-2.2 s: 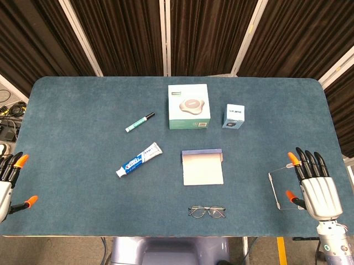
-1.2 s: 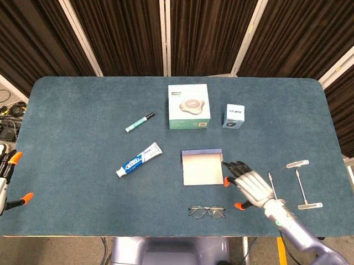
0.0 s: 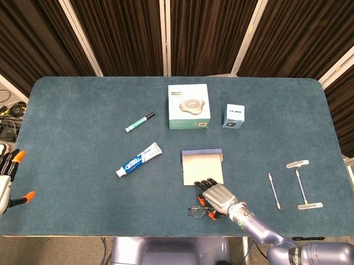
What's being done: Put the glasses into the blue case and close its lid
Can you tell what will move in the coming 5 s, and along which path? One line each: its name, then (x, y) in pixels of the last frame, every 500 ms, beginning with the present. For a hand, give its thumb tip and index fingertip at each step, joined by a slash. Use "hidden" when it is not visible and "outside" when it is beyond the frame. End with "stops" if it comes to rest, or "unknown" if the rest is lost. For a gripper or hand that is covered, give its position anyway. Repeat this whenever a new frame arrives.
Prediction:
thin-framed glasses: (207, 212) (207, 209) (205, 195) (203, 178) (202, 165) (201, 165) (201, 162) (201, 160) stops
right robot hand: (209, 213)/(203, 205) (209, 211)/(207, 207) (206, 195)/(205, 193) (204, 177)/(203, 175) (205, 166)/(200, 157) (207, 170)/(192, 141) (206, 163)/(194, 135) (205, 160)/(194, 132) (209, 171)/(195, 145) (212, 185)/(197, 163) (210, 187)/(196, 166)

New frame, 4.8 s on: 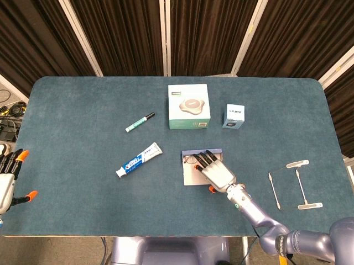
thin-framed glasses: (201, 159) (201, 159) (200, 158) (199, 156) (197, 149) (196, 148) (196, 159) (200, 172) hidden hidden hidden
blue glasses case: (202, 167) (202, 167) (202, 166) (201, 164) (198, 156) (197, 153) (198, 163) (201, 172) stops
right robot hand: (210, 187)/(196, 167) (210, 185)/(197, 165) (209, 185)/(197, 166) (208, 182)/(197, 165) (204, 172)/(196, 160) (204, 169)/(197, 157) (206, 173)/(202, 166) (208, 176)/(203, 170) (203, 171)/(194, 159) (202, 171)/(185, 146) (206, 181)/(187, 157)

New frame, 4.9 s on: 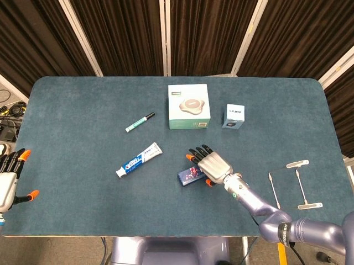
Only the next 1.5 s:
right robot hand: (206, 181)/(186, 156) (202, 181)/(188, 162) (205, 182)/(187, 159) (229, 176)/(214, 143)

